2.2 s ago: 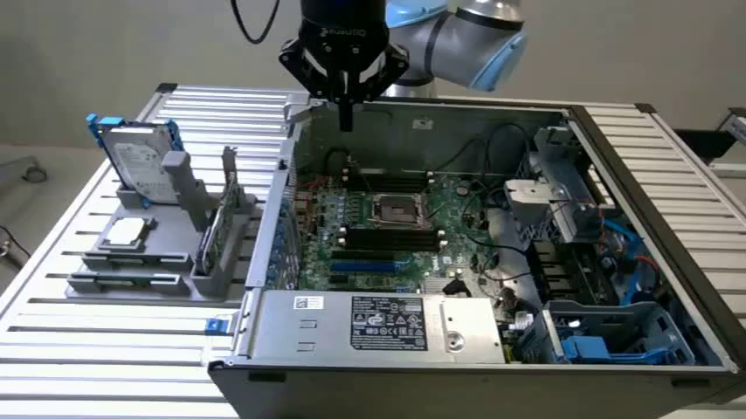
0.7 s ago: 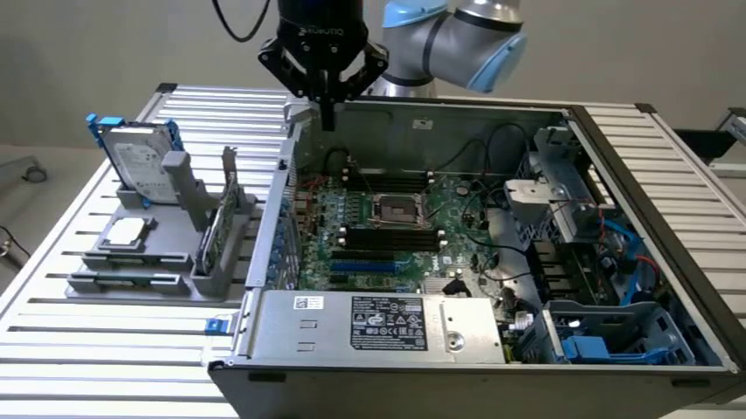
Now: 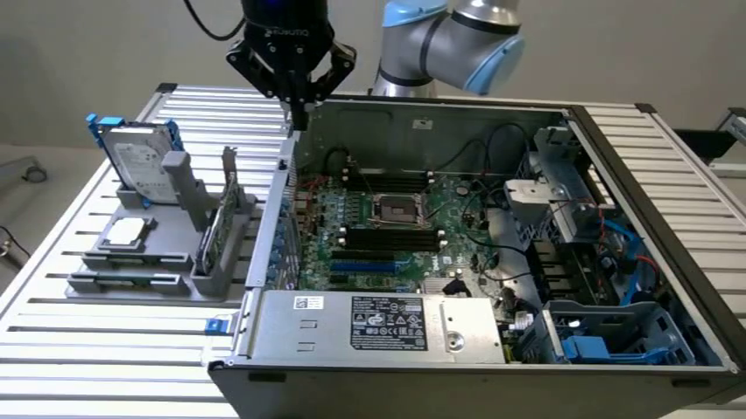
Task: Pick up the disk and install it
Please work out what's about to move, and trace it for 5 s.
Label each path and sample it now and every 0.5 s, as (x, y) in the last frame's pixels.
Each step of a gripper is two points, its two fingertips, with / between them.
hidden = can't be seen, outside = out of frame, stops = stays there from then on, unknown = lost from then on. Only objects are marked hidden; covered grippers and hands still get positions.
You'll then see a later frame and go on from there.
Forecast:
gripper: (305, 130)/(304, 130) (286, 130)/(285, 130) (268, 129)/(267, 129) (251, 130)/(250, 130) (235, 130)/(235, 130) (219, 125)/(218, 125) (203, 119)/(203, 119) (188, 113)/(188, 113) (172, 110)/(172, 110) (156, 108)/(155, 108) (139, 108)/(138, 108)

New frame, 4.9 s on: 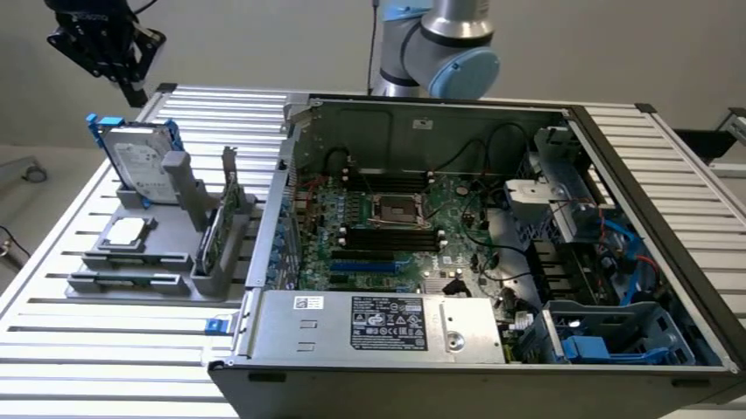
gripper: (142, 108)/(141, 108) (125, 107)/(124, 107) (115, 108)/(115, 108) (111, 108)/(111, 108) (107, 109)/(106, 109) stops

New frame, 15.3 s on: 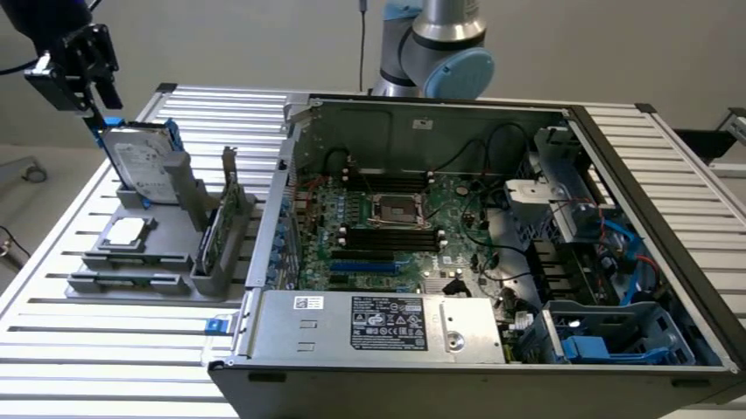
gripper: (116, 112)/(103, 132) (119, 118)/(106, 138) (122, 123)/(109, 143) (124, 128)/(112, 148) (127, 133)/(115, 154) (129, 138)/(117, 158) (129, 139)/(117, 159) (129, 139)/(117, 159) stops

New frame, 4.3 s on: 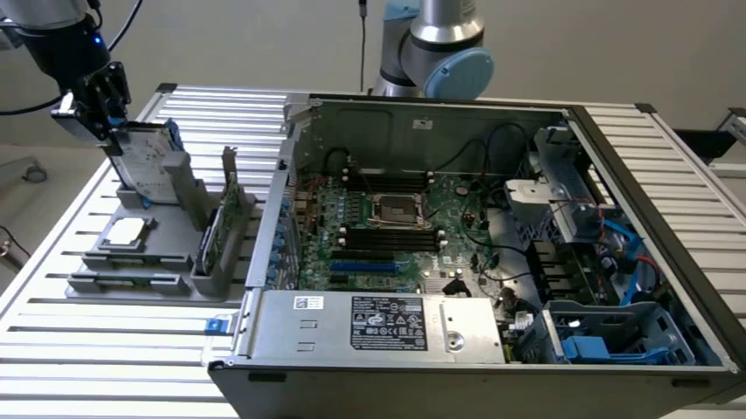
hard disk in blue caddy: (145, 162) (145, 163) (145, 163) (145, 163) (145, 163) (143, 161) (142, 157) (140, 153) (136, 145) (130, 131) (125, 119)
gripper: (128, 141)/(119, 158) (128, 142)/(119, 157) (127, 145)/(121, 156) (126, 146)/(120, 156) (126, 147)/(120, 157) (126, 147)/(120, 157) (126, 146)/(120, 157) (122, 139)/(115, 149) (115, 126)/(108, 136) (108, 112)/(101, 122) (100, 98)/(93, 107)

